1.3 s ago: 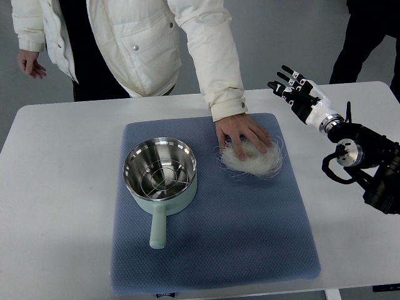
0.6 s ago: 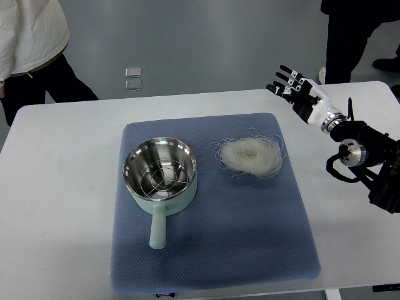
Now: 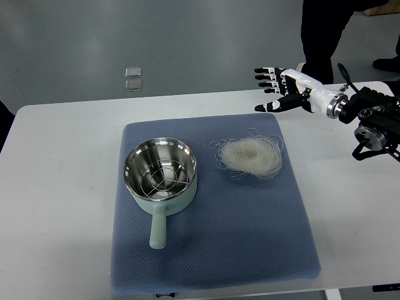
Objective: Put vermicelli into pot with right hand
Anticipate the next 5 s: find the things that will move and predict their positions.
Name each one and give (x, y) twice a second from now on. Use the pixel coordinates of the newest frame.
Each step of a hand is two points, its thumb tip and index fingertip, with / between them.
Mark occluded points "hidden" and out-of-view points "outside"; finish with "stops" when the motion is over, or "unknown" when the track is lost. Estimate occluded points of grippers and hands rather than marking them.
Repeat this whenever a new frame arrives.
white vermicelli bundle: (251, 156) (251, 156) (251, 157) (250, 151) (234, 119) (179, 108) (143, 155) (149, 167) (155, 177) stops
five-fingered robot hand: (256, 109)/(255, 71) (253, 160)/(229, 123) (250, 167)/(233, 134) (246, 165)/(235, 135) (230, 127)/(221, 97) (180, 118)/(165, 82) (148, 160)/(125, 125) (160, 146)/(133, 106) (174, 111)/(155, 63) (218, 86)/(223, 56) (254, 74)/(276, 61)

